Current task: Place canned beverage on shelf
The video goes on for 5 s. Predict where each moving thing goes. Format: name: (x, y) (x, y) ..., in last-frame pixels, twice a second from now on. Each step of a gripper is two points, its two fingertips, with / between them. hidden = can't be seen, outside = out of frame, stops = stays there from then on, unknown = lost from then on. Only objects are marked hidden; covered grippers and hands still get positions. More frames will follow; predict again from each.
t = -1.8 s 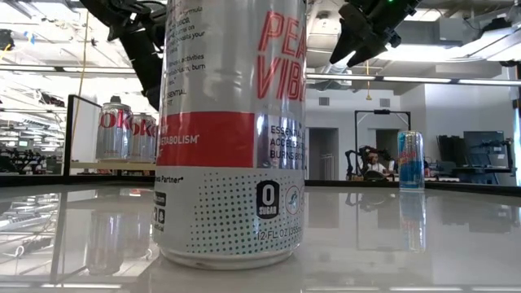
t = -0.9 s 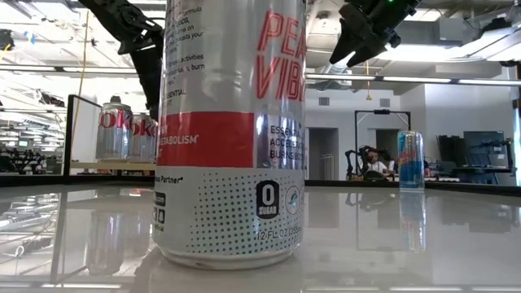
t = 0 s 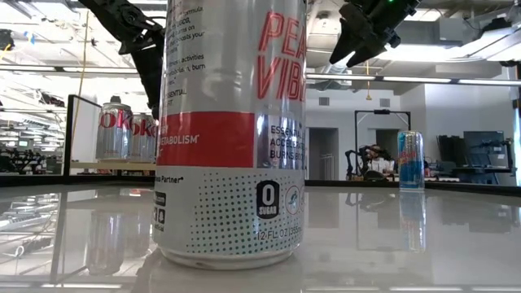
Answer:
blue Red Bull can: (411, 161) (411, 161) (411, 161) (411, 161) (411, 161) (411, 161) (411, 161) (411, 161) (411, 161) (412, 161) (381, 124)
robot's left gripper: (175, 131)/(175, 131) (178, 129)/(178, 129) (176, 57)/(176, 57) (116, 15)/(116, 15) (116, 34)/(116, 34) (129, 48)/(129, 48) (130, 59)/(130, 59) (133, 65)/(127, 57) (131, 84)/(124, 74) (130, 90)/(123, 82) (128, 96)/(121, 87)
robot's right gripper: (329, 62)/(346, 66) (330, 64)/(347, 68) (335, 71)/(351, 73) (343, 64)/(363, 68) (353, 71)/(375, 75) (384, 91)/(410, 88) (398, 119)/(429, 112) (394, 127)/(425, 122) (396, 140)/(426, 133) (397, 148)/(420, 142) (380, 124)/(399, 121)

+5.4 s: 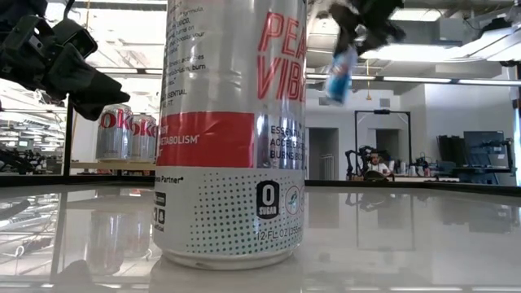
robot's right gripper: (333, 55)/(350, 59) (246, 13)/(263, 20) (187, 33)/(205, 42) (185, 89)/(203, 92) (193, 107)/(210, 109) (196, 111)/(212, 113) (196, 111)/(213, 113) (194, 106)/(216, 109) (209, 73)/(229, 79) (229, 93)/(241, 93) (229, 120)/(230, 120)

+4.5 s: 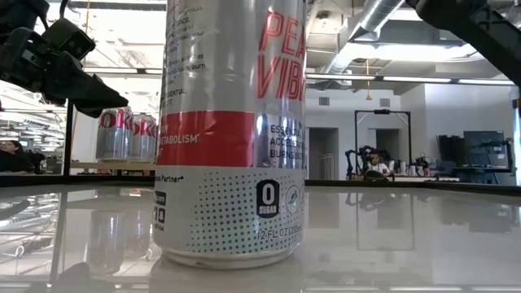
robot's right gripper: (229, 93)/(241, 93) (229, 120)/(230, 120) (218, 125)/(218, 125) (215, 124)/(215, 124) (205, 119)/(205, 119) (194, 113)/(194, 113) (192, 109)/(192, 110) (186, 102)/(186, 102) (187, 104)/(187, 104) (180, 118)/(180, 118) (194, 103)/(195, 103)

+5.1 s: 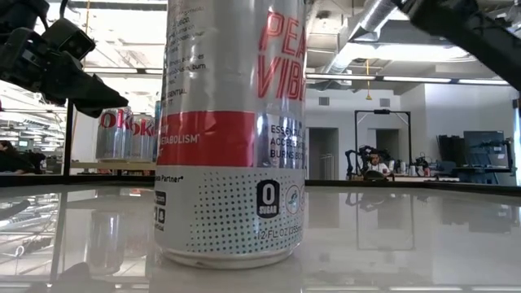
robot's right gripper: (201, 91)/(202, 91) outside outside outside (273, 10)/(274, 33) (257, 56)/(262, 70) (257, 70)/(264, 80) (254, 64)/(262, 79) (257, 72)/(266, 89) (261, 79)/(269, 95) (264, 87)/(272, 98)

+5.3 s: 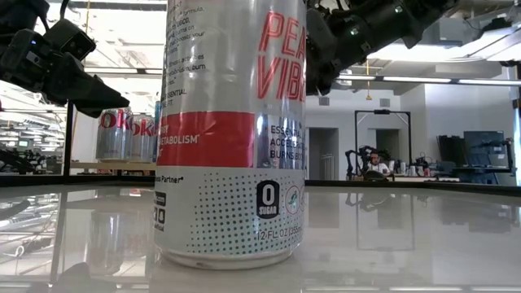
robot's right gripper: (260, 81)/(268, 92) (237, 17)/(248, 32) (212, 56)/(226, 66) (201, 92)/(215, 99) (207, 103)/(220, 108) (209, 106)/(222, 111) (208, 107)/(223, 112) (206, 108)/(223, 113) (205, 70)/(222, 78) outside/(240, 11) outside

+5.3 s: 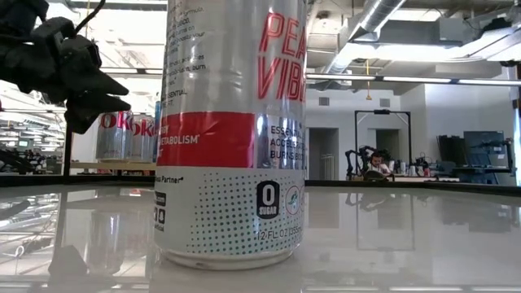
robot's left gripper: (129, 105)/(127, 93) (133, 90)/(130, 77) (89, 18)/outside outside outside outside outside outside outside outside outside
robot's right gripper: outside (337, 6)/(332, 33) (333, 11)/(330, 36) (341, 4)/(334, 30) outside/(330, 27) outside/(319, 28) (323, 4)/(323, 40) (320, 10)/(321, 43) (320, 10)/(320, 43) (323, 7)/(322, 41) (321, 5)/(321, 40)

